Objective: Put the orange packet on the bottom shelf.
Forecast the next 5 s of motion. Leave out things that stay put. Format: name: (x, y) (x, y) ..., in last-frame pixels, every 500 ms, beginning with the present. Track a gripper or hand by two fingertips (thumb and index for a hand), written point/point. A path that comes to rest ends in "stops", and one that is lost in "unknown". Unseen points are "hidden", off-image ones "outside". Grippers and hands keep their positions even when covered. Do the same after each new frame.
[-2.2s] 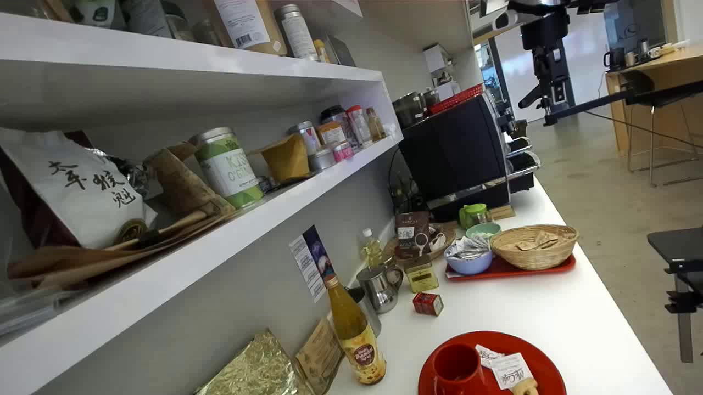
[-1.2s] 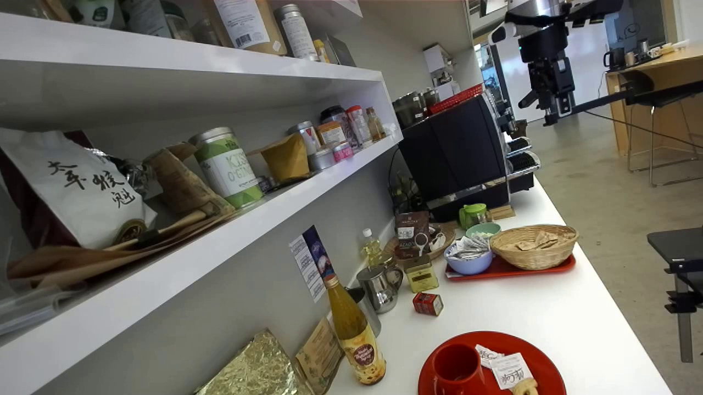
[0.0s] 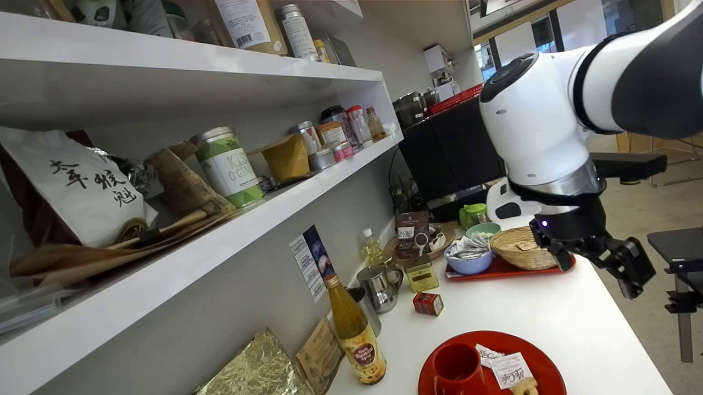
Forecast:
gripper: (569, 253)/(622, 276) (565, 290)/(626, 326) (547, 326)/(602, 375) (529, 360)/outside (556, 394)/outside outside outside outside outside stops

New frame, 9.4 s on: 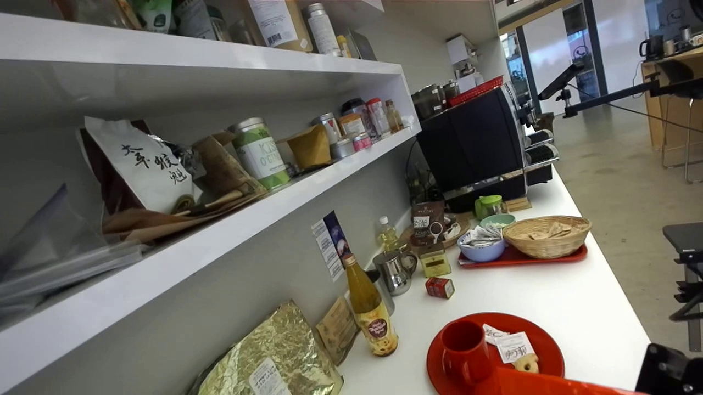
orange Tim Hortons packet: (558, 390) (582, 298) (598, 210) (561, 149) (527, 127) (513, 122) (504, 117) (484, 98) (464, 83) (447, 74) (418, 83)
white VR controller: hidden hidden hidden hidden hidden (679, 61) (666, 64) (648, 65) (636, 68) (628, 74) (632, 77)
human hand: outside outside outside outside outside (678, 62)/(667, 71) (665, 65)/(654, 73) (647, 67)/(636, 74) (632, 70)/(621, 77) (622, 76)/(613, 83) (623, 80)/(614, 86)
gripper: outside (652, 324)/(652, 325) (617, 218)/(617, 219) (575, 156)/(575, 157) (532, 126)/(532, 127) (526, 122)/(526, 123) (515, 117)/(515, 117) (496, 99)/(496, 99) (474, 79)/(474, 80) (457, 71)/(457, 72) (428, 84)/(428, 85)

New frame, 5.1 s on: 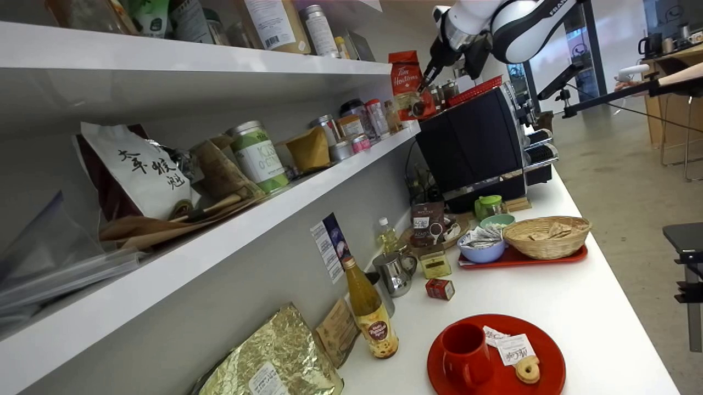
orange Tim Hortons packet: (410, 88) (395, 96) (390, 103) (390, 107) (387, 108) (384, 109) (384, 107) (390, 102) (398, 97) (397, 99) (394, 101)
white VR controller: (633, 77) (629, 82) (625, 86) (620, 86) (614, 84) (608, 80) (605, 77) (603, 77) (600, 81) (594, 83) (589, 85)
human hand: (624, 80)/(615, 87) (624, 85)/(615, 91) (623, 89)/(613, 95) (619, 89)/(609, 96) (613, 87)/(605, 94) (608, 83)/(599, 90) (605, 79)/(597, 87) (603, 78)/(594, 86) (600, 83)/(592, 91) (594, 86)/(585, 93) (589, 88)/(580, 95)
gripper: (419, 91)/(418, 91) (400, 96)/(399, 96) (399, 107)/(399, 108) (399, 110)/(399, 110) (396, 113)/(396, 113) (392, 113)/(392, 114) (393, 111)/(392, 112) (401, 99)/(400, 99) (409, 99)/(409, 99) (410, 101)/(409, 102) (402, 103)/(402, 103)

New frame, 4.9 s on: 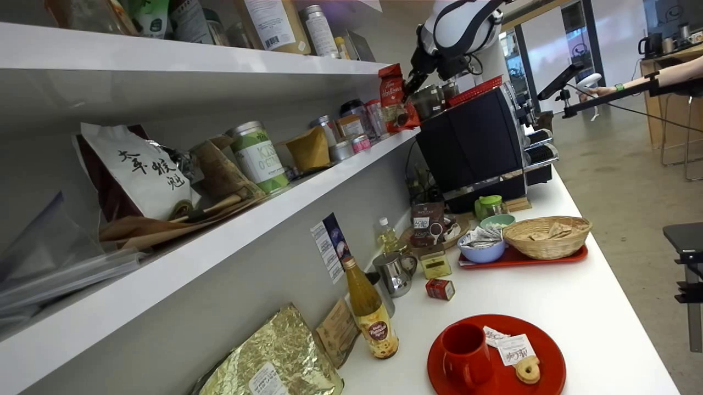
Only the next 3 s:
orange Tim Hortons packet: (397, 100) (379, 107) (372, 110) stops
white VR controller: (589, 84) (587, 87) (588, 88) (597, 83) (636, 67) (681, 54) hidden
human hand: (589, 88)/(580, 94) (588, 90)/(579, 97) (588, 90)/(580, 97) (597, 87)/(588, 93) (636, 71)/(625, 78) (681, 58)/(670, 66) outside
gripper: (404, 102)/(404, 103) (384, 111)/(384, 111) (376, 113)/(376, 114) (379, 111)/(372, 116) (380, 109)/(369, 118) (403, 100)/(392, 112) (430, 94)/(420, 109)

